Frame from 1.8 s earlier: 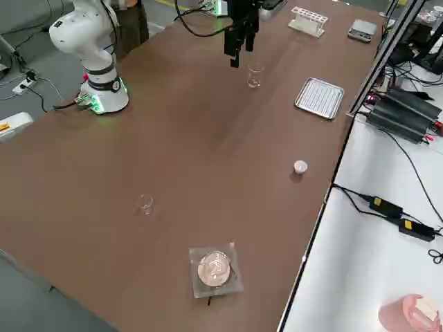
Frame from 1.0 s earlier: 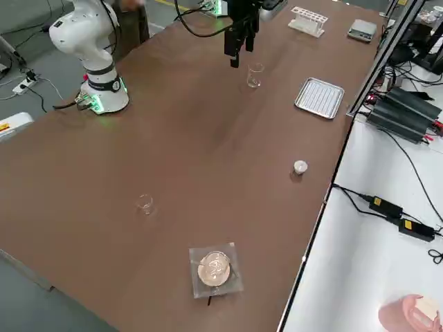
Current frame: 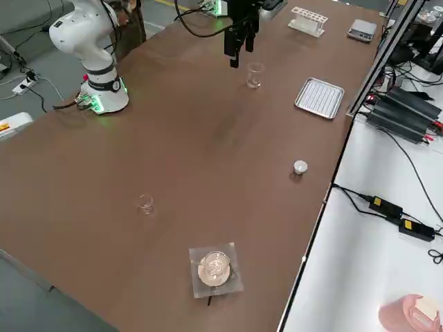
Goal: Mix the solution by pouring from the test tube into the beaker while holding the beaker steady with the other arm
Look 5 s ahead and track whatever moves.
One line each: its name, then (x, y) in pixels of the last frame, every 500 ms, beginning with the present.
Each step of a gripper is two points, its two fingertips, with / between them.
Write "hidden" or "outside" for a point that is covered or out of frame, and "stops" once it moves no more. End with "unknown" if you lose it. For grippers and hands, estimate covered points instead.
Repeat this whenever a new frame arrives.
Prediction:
robot's left gripper: outside outside outside outside outside outside/(320, 6) (306, 3)/(319, 9) (304, 8)/(315, 12) stops
robot's right gripper: (236, 65)/(249, 51) (235, 66)/(249, 51) (236, 66)/(250, 51) (238, 65)/(251, 50) (236, 65)/(250, 50) (240, 81)/(250, 63) (254, 99)/(254, 75) (267, 109)/(256, 89) (275, 103)/(260, 89) (265, 100)/(250, 90) (261, 93)/(246, 84)

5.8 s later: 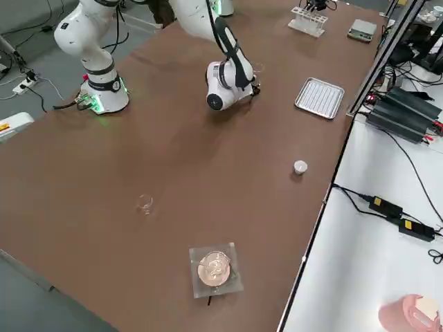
clear test tube: (305, 17) (306, 17) (308, 13) (310, 8) (313, 3) hidden hidden hidden hidden (313, 18) (307, 23)
robot's left gripper: (307, 8)/(311, 10) (308, 8)/(311, 10) (309, 7)/(312, 8) (311, 2)/(314, 3) outside outside outside outside (314, 4)/(317, 6) (311, 11)/(314, 13) (305, 21)/(309, 23)

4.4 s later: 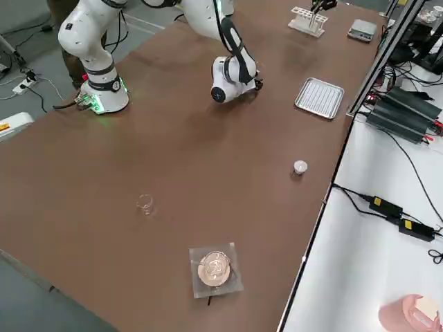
clear test tube: (314, 17) (308, 22) (301, 31) (289, 46) (281, 50) (272, 54) (270, 57) (269, 59) stops
robot's left gripper: (312, 10)/(315, 12) (308, 18)/(311, 20) (296, 29)/(300, 31) (287, 45)/(290, 47) (277, 48)/(281, 49) (269, 51)/(273, 53) (268, 56)/(272, 57) stops

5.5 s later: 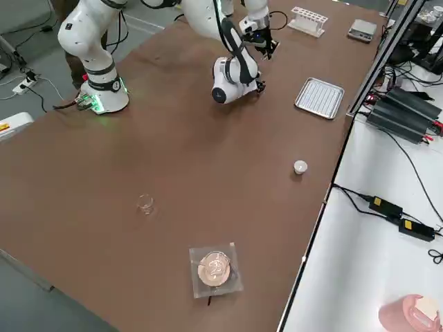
clear test tube: (267, 57) (267, 56) (268, 55) (269, 55) (269, 55) (269, 55) (269, 55) (268, 55) (268, 56) (272, 51) (278, 41)
robot's left gripper: (266, 58)/(270, 58) (265, 58)/(269, 58) (267, 57)/(270, 58) (267, 58)/(270, 59) (267, 58)/(270, 59) (267, 58)/(271, 59) (267, 58)/(270, 59) (267, 58)/(270, 59) (267, 59)/(270, 59) (267, 60)/(270, 60) (275, 51)/(278, 51)

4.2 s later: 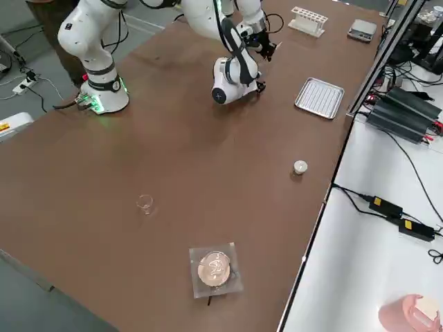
clear test tube: (268, 57) (274, 47) (281, 37) hidden hidden hidden hidden hidden hidden hidden hidden
robot's left gripper: (267, 60)/(270, 60) (267, 59)/(270, 60) (278, 42)/(282, 43) (300, 16)/(305, 17) outside outside outside outside outside outside outside

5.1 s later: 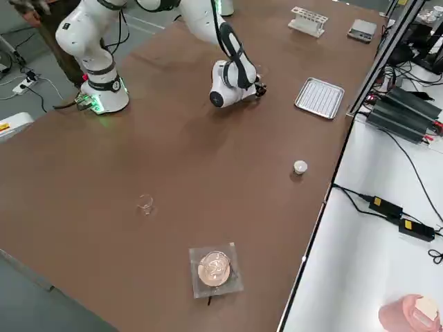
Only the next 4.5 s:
clear test tube: hidden hidden hidden hidden (308, 5) (308, 6) (307, 9) (307, 11) (306, 13) (306, 15)
robot's left gripper: outside outside outside outside outside (308, 2)/(311, 3) (308, 6)/(311, 7) stops
robot's right gripper: (264, 86)/(250, 77) (263, 87)/(250, 78) (264, 87)/(251, 78) (263, 89)/(250, 80) (264, 89)/(251, 80) (263, 91)/(249, 82) (264, 93)/(250, 84) (264, 101)/(248, 90) (274, 107)/(258, 94) (289, 109)/(274, 94)

